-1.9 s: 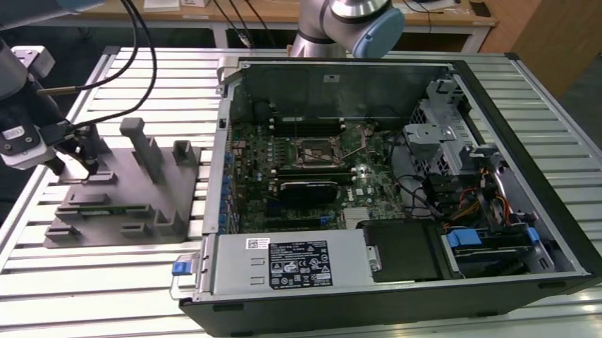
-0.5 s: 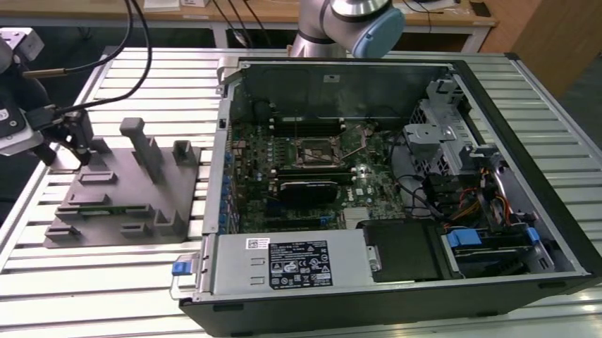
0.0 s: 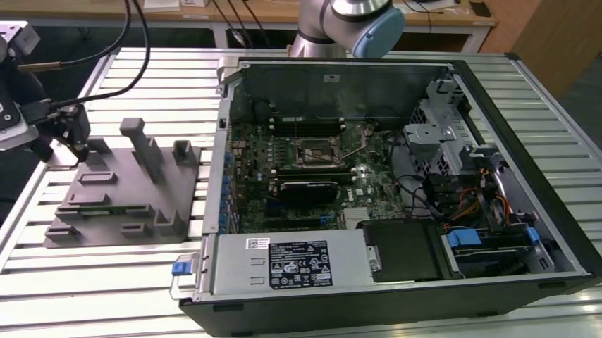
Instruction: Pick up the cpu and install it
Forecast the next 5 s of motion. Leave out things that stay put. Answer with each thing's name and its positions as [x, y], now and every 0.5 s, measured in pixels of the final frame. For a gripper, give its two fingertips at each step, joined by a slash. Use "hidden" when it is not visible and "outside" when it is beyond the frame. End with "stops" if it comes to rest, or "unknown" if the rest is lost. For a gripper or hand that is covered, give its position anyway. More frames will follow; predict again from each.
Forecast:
silver square CPU: [63, 158] [59, 154] [56, 150] [52, 146] [47, 141] [43, 136] [39, 132] [35, 127] [31, 123] [27, 119] [22, 114]
gripper: [95, 171]/[67, 172] [92, 167]/[64, 169] [89, 163]/[60, 165] [86, 159]/[56, 161] [83, 156]/[53, 157] [80, 152]/[49, 153] [76, 148]/[45, 149] [73, 144]/[42, 146] [70, 141]/[38, 142] [67, 137]/[35, 139] [65, 134]/[32, 135]

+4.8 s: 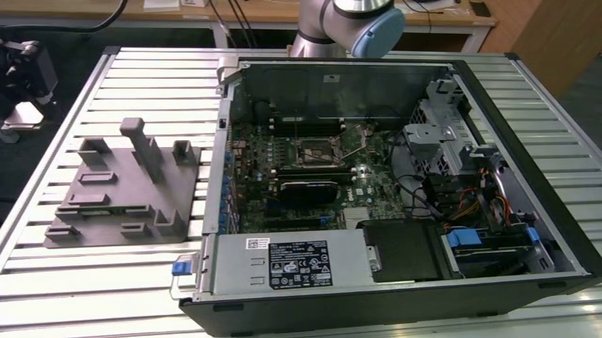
silver square CPU: [24, 115] [20, 111] [16, 107] [12, 101] [8, 96] [4, 90] [2, 86] [1, 83] [1, 80] [0, 77] [5, 76]
gripper: [66, 135]/[33, 137] [63, 132]/[30, 133] [59, 127]/[26, 129] [55, 123]/[21, 124] [52, 118]/[17, 119] [48, 113]/[12, 115] [44, 108]/[7, 110] [40, 104]/[3, 105] [38, 102]/[2, 103] [39, 102]/[3, 103] [45, 102]/[9, 103]

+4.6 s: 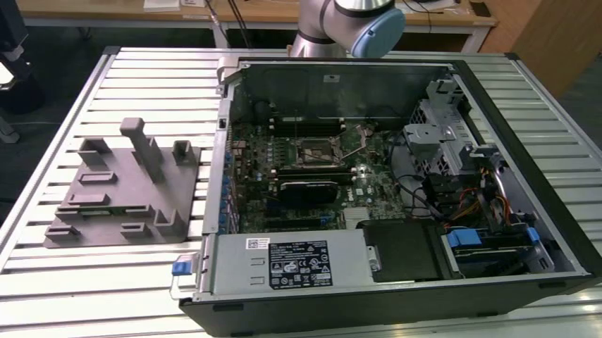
silver square CPU: [0, 76] [6, 76] [11, 76] [17, 76] [24, 76] [31, 76] [39, 76] [46, 76] [54, 76] [62, 76] [71, 76]
gripper: [40, 102]/[4, 103] [47, 102]/[10, 103] [54, 102]/[17, 103] [61, 101]/[25, 103] [68, 101]/[32, 102] [75, 101]/[39, 102] [81, 101]/[45, 102] [87, 101]/[51, 102] [95, 100]/[59, 102] [102, 100]/[66, 101] [109, 100]/[73, 101]

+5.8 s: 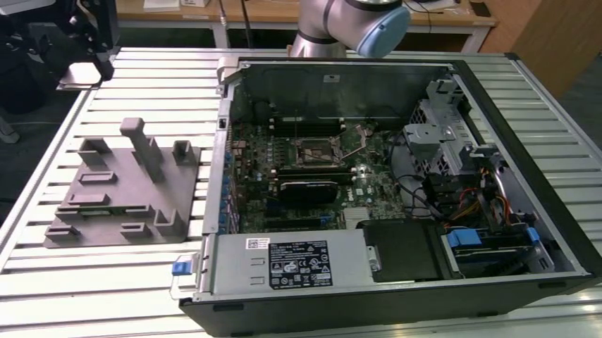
silver square CPU: [81, 76] [87, 76] [93, 76] [100, 76] [108, 75] [115, 75] [123, 75] [132, 75] [143, 75] [154, 75] [165, 75]
gripper: [118, 100]/[83, 101] [124, 100]/[89, 101] [130, 99]/[94, 101] [136, 99]/[101, 100] [142, 99]/[106, 100] [148, 99]/[113, 100] [156, 99]/[121, 100] [165, 98]/[130, 100] [173, 98]/[138, 99] [183, 98]/[148, 99] [195, 98]/[160, 99]

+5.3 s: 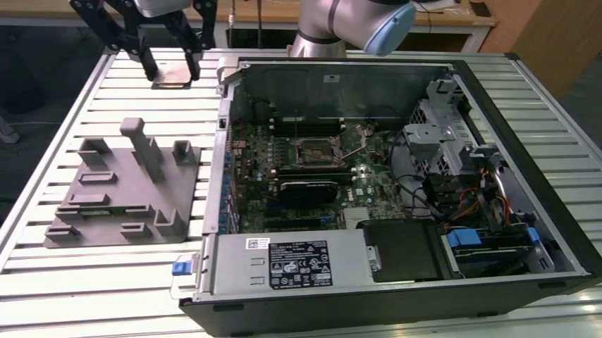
silver square CPU: [172, 75] [188, 75] [205, 75] [217, 75] [232, 75] [248, 74] [262, 74] [279, 75] [296, 75] [308, 78] [320, 81]
gripper: [202, 97]/[168, 98] [214, 97]/[180, 98] [228, 97]/[195, 98] [243, 96]/[209, 97] [256, 96]/[222, 97] [268, 95]/[235, 96] [283, 95]/[250, 96] [299, 95]/[266, 96] [314, 95]/[281, 96] [326, 97]/[294, 98] [335, 99]/[304, 100]

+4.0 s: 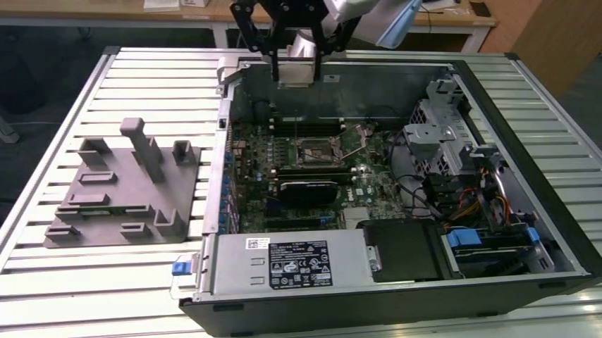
silver square CPU: [296, 75] [308, 78] [320, 81] [332, 84] [342, 87] [352, 90] [361, 94] [365, 98] [364, 103] [364, 108] [361, 113]
gripper: [314, 95]/[281, 96] [326, 97]/[294, 98] [335, 99]/[304, 100] [344, 102]/[313, 102] [354, 104]/[323, 104] [363, 106]/[333, 107] [371, 109]/[342, 109] [378, 112]/[349, 113] [378, 117]/[350, 117] [376, 121]/[347, 121] [370, 125]/[343, 126]

